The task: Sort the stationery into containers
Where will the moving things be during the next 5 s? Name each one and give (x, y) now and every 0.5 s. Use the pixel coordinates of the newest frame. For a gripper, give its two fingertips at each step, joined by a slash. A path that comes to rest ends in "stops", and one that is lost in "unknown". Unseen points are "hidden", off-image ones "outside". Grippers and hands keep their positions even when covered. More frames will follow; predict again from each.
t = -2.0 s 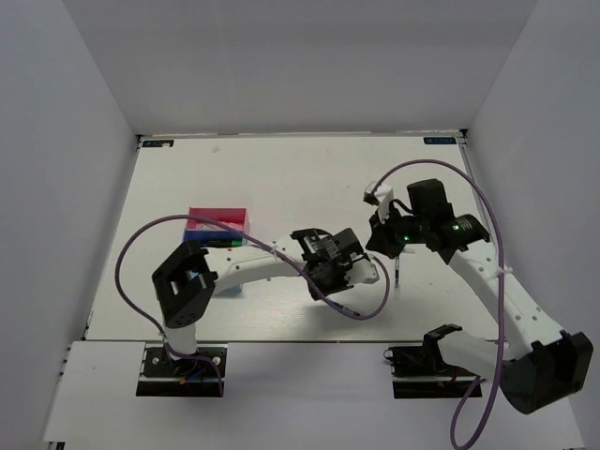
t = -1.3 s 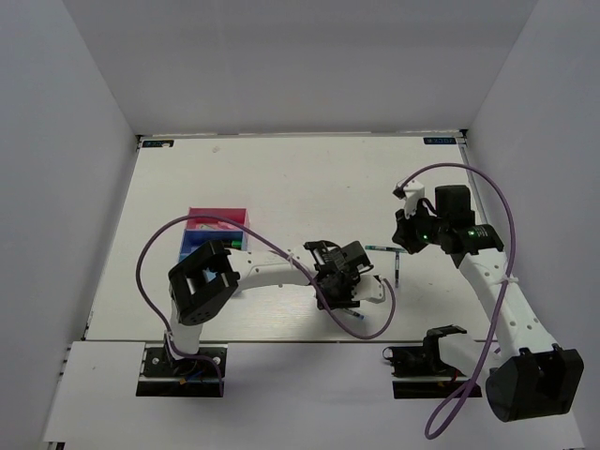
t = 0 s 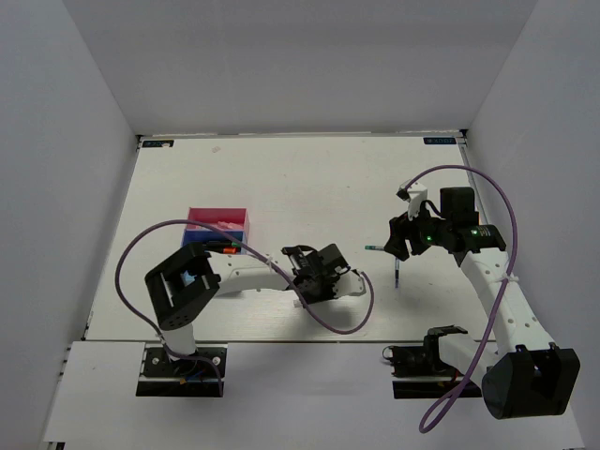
blue pen: (317, 299) hidden hidden hidden hidden hidden (210, 275) hidden hidden hidden hidden
green pen: (388, 248) (388, 248) (388, 248) (388, 248) (388, 248) (388, 248) (388, 248) (388, 248) (388, 248) (381, 244) (358, 231)
robot's left gripper: (314, 298)/(314, 301) (266, 258)/(266, 261) (214, 251)/(215, 253) (215, 267)/(216, 269) (213, 263)/(214, 266) (208, 253)/(214, 266) (243, 244)/(261, 262) (252, 289)/(267, 311) (248, 294)/(264, 316) (248, 296)/(264, 318) (250, 284)/(268, 306)
robot's right gripper: (385, 247)/(401, 236) (384, 250)/(399, 238) (382, 251)/(396, 239) (382, 252)/(396, 240) (382, 254)/(396, 242) (382, 254)/(396, 242) (391, 250)/(397, 243) (393, 257)/(397, 247) (391, 250)/(392, 246) (391, 247)/(391, 247) (360, 232)/(360, 232)

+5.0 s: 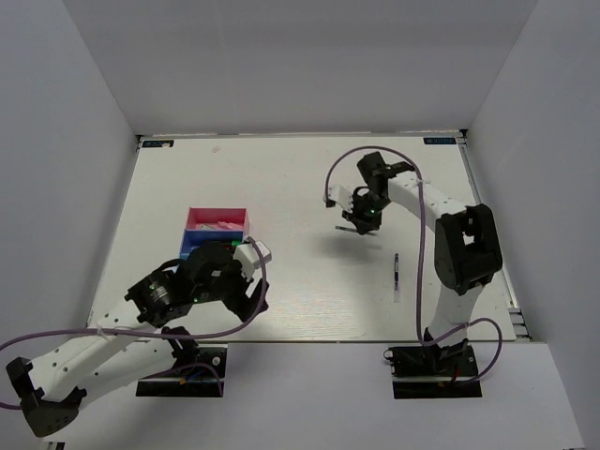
green pen: (359, 232) (256, 223) hidden hidden hidden hidden hidden hidden hidden hidden hidden
purple pen: (397, 276) (397, 276) hidden hidden hidden (397, 276) (397, 276) (397, 276) (396, 276) (393, 276) (379, 274)
robot's left gripper: (250, 283)/(268, 306) (271, 251)/(287, 277) (282, 249)/(295, 277) (278, 256)/(290, 284) (280, 259)/(291, 284) (283, 270)/(286, 276) (273, 287)/(287, 304) (271, 291)/(284, 308) (271, 290)/(284, 308) (267, 291)/(280, 309) (265, 290)/(278, 309)
robot's right gripper: (360, 232)/(360, 232) (256, 212)/(256, 212) (203, 243)/(203, 243) (212, 262)/(212, 262) (213, 263)/(213, 248) (229, 233)/(229, 233) (368, 222)/(384, 218) (388, 252)/(402, 252) (389, 269)/(400, 270) (393, 270)/(393, 270) (378, 267)/(378, 267)

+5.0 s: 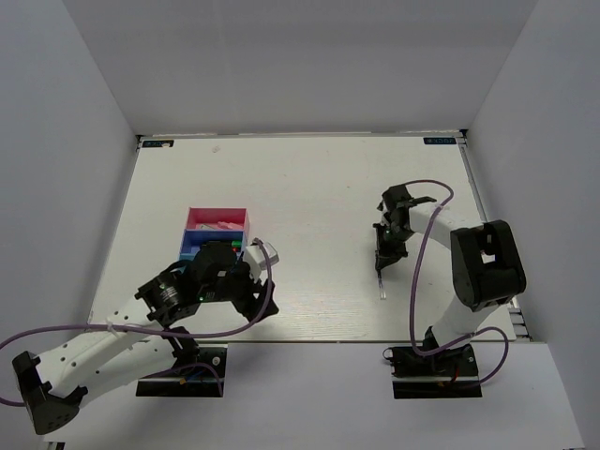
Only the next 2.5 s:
purple pen: (380, 275) (308, 219) (227, 228) (218, 240) hidden hidden
robot's left gripper: (265, 290)/(278, 309) (266, 270)/(276, 294) (267, 269)/(276, 295) (265, 274)/(274, 299) (264, 279)/(272, 305) (268, 288)/(268, 288)
robot's right gripper: (378, 267)/(378, 267) (297, 206)/(297, 206) (216, 222)/(216, 222) (202, 244)/(202, 244) (212, 266)/(212, 251) (227, 225)/(227, 225)

